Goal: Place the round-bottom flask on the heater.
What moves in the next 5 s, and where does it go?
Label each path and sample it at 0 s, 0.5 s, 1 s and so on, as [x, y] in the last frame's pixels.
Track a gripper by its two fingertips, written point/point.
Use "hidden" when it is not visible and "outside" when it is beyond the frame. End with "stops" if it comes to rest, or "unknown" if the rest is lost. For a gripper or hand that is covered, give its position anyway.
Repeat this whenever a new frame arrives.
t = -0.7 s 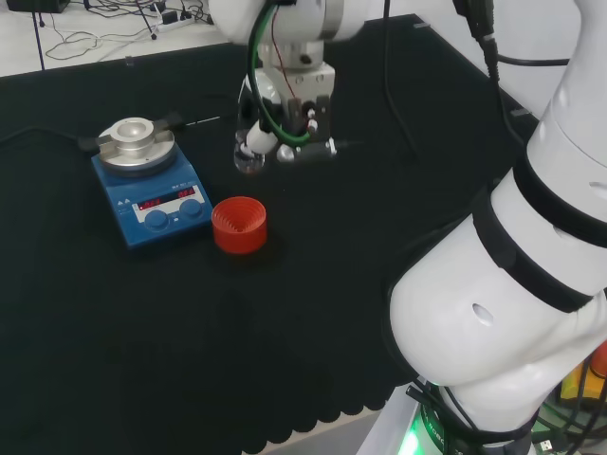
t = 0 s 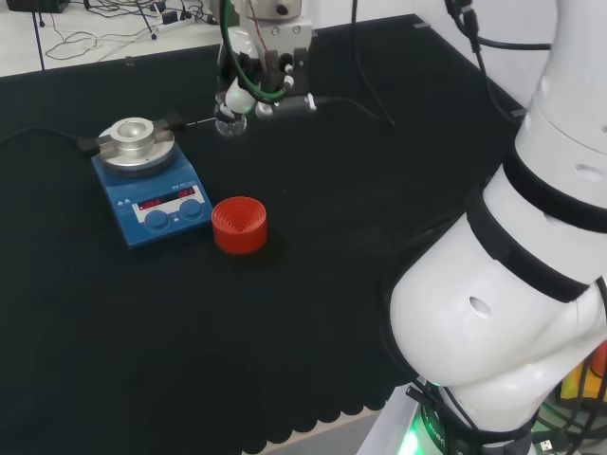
clear glass round-bottom flask: [230, 117] [204, 110] [179, 104] [159, 100] [145, 100] [139, 104] [135, 110] [130, 114] [128, 117] stops
robot gripper: [220, 99]/[234, 105] [195, 92]/[209, 99] [170, 86]/[184, 93] [150, 83]/[163, 89] [137, 83]/[150, 90] [131, 87]/[144, 94] [126, 93]/[139, 100] [121, 98]/[135, 105] [118, 100]/[132, 107] [119, 99]/[135, 107] [123, 94]/[143, 104]

